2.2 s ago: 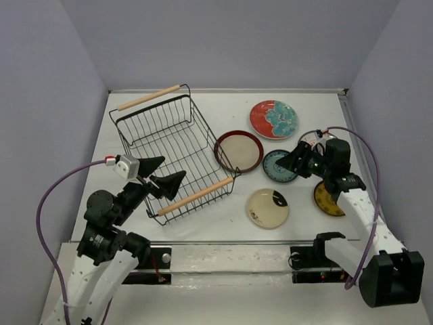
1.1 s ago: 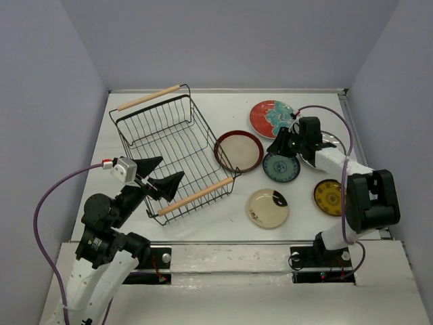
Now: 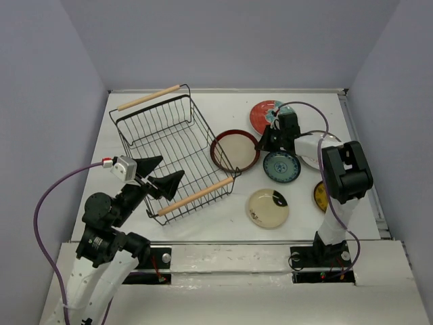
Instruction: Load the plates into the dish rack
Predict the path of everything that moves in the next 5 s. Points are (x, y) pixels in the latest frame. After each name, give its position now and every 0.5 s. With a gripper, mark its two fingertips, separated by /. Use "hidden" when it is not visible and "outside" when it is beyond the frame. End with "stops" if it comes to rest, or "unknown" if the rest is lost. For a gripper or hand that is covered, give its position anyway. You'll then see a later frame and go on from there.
beige plate with dark red rim: (235, 151) (258, 133) (244, 125) (214, 136) (207, 145) (204, 148) (196, 126) (189, 118) stops
robot's left gripper: (163, 156)/(183, 169) (164, 153)/(185, 163) (184, 148)/(201, 152) (192, 146)/(200, 147) (187, 150)/(190, 151) (188, 153)/(191, 154) (128, 131)/(152, 128) (129, 147)/(154, 143) (132, 146)/(157, 143) stops
robot's right gripper: (258, 148)/(258, 148) (280, 129)/(280, 129) (273, 112)/(273, 112) (237, 127)/(237, 127) (221, 131)/(227, 129) (214, 140)/(214, 139) (212, 114)/(214, 114) (188, 115)/(191, 114) (196, 108)/(199, 107) (191, 112)/(194, 110) (191, 113)/(194, 112)

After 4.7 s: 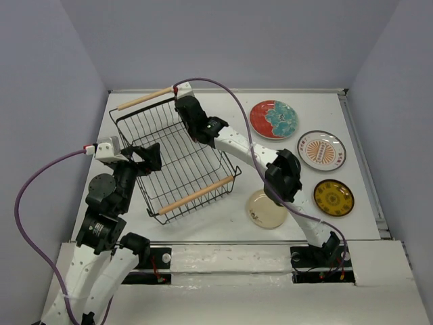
red and teal floral plate: (273, 120) (273, 120) (273, 120) (273, 120) (273, 120) (273, 120) (273, 120) (267, 119) (265, 83) (237, 93) (209, 125)
robot's left gripper: (133, 146)/(158, 143) (133, 146)/(158, 143) (133, 146)/(158, 143) (134, 146)/(159, 143) (137, 146)/(161, 144) (138, 146)/(163, 144) (142, 146)/(166, 145) (142, 146)/(166, 145) (146, 146)/(170, 146) (152, 143)/(174, 143) (172, 142)/(183, 142)
robot's right gripper: (191, 112)/(194, 111) (190, 113)/(193, 112) (185, 115)/(200, 110) (189, 96)/(207, 92) (286, 122)/(294, 125) (296, 116)/(302, 121) (289, 116)/(294, 121) (287, 122)/(287, 122) (300, 92)/(300, 92) (236, 97)/(236, 97) (229, 117)/(229, 117)

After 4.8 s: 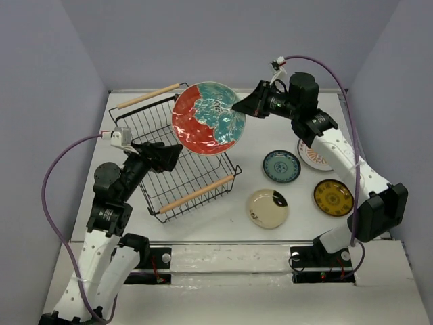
red and teal floral plate: (208, 118) (209, 136) (211, 151) (211, 150) (198, 127) hidden hidden hidden hidden (177, 129) (177, 129)
robot's left gripper: (164, 142)/(181, 144) (179, 141)/(179, 141) (186, 152)/(187, 152) (179, 149)/(187, 152) (141, 134)/(163, 133) (132, 146)/(156, 141) (131, 147)/(155, 142) (131, 147)/(155, 142) (131, 147)/(156, 142) (131, 147)/(156, 142) (134, 148)/(158, 144)
robot's right gripper: (232, 106)/(232, 106) (227, 122)/(227, 122) (220, 134)/(220, 134) (220, 137)/(220, 137) (213, 109)/(213, 108) (174, 104)/(175, 104) (178, 105)/(179, 104) (178, 103)/(178, 103) (177, 109)/(178, 109) (170, 108)/(181, 103) (208, 109)/(210, 108)

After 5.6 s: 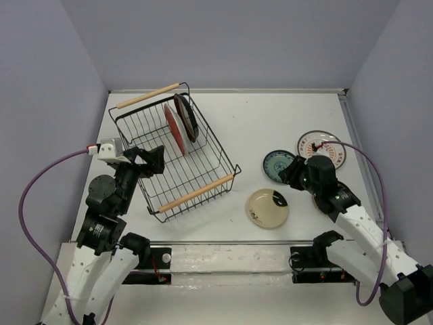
cream plate with dark patch: (267, 209) (268, 208) (270, 206) (271, 206) (265, 206) (253, 203) (262, 191) (270, 157) (236, 153) (213, 167) (208, 173)
robot's left gripper: (138, 146)/(162, 145) (137, 146)/(161, 146) (137, 146)/(161, 146) (137, 146)/(161, 146) (137, 147)/(161, 146) (137, 147)/(161, 146) (146, 146)/(169, 146) (176, 149)/(194, 154) (198, 152)/(208, 158) (204, 156)/(205, 157) (203, 163)/(206, 166)
robot's right gripper: (278, 173)/(284, 175) (278, 196)/(287, 202) (276, 203)/(282, 206) (284, 184)/(295, 191) (273, 195)/(286, 200) (269, 201)/(270, 202) (276, 197)/(276, 197) (299, 158)/(299, 158) (263, 144)/(263, 144) (226, 158)/(229, 157) (216, 164)/(216, 164)

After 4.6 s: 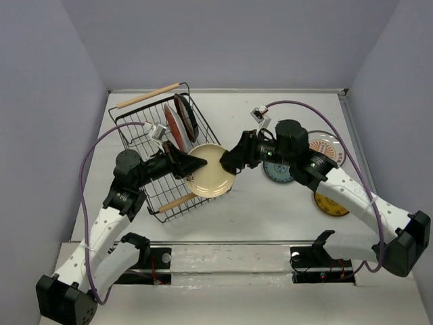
cream plate with dark patch: (210, 171) (200, 166) (161, 132) hidden hidden hidden hidden (175, 139) stops
robot's left gripper: (205, 160)/(206, 160) (190, 155)/(202, 161) (106, 155)/(130, 147) (109, 159)/(133, 150) (111, 158)/(134, 150) (112, 158)/(135, 150) (112, 158)/(136, 150) (114, 158)/(138, 150) (120, 156)/(144, 151) (125, 154)/(149, 151) (140, 152)/(164, 152)
robot's right gripper: (219, 160)/(225, 158) (216, 156)/(216, 156) (175, 118)/(175, 118) (166, 124)/(166, 124) (171, 120)/(171, 120) (172, 129)/(172, 129) (170, 133)/(175, 131) (173, 121)/(180, 118) (276, 157)/(282, 160) (292, 166)/(297, 171) (292, 169)/(296, 174)

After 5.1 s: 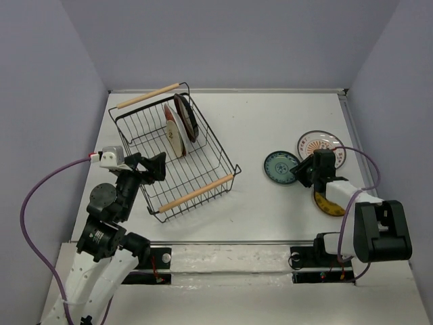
small blue-green patterned plate: (282, 167) (281, 167) (287, 148) (268, 137) (228, 154) (211, 164) (208, 163) (169, 142) hidden hidden hidden
robot's left gripper: (140, 152)/(164, 152) (142, 152)/(166, 152) (158, 151)/(179, 158) (183, 155)/(199, 169) (187, 156)/(202, 167) (193, 162)/(193, 162) (181, 156)/(196, 166) (117, 156)/(141, 149) (109, 163)/(133, 154) stops
robot's right gripper: (292, 170)/(296, 174) (297, 173)/(301, 179) (300, 165)/(300, 165) (291, 139)/(291, 139) (238, 156)/(238, 156) (224, 160)/(226, 159) (216, 158)/(216, 158) (170, 126)/(171, 125) (170, 130)/(171, 130) (170, 127)/(170, 127) (171, 135)/(171, 134)

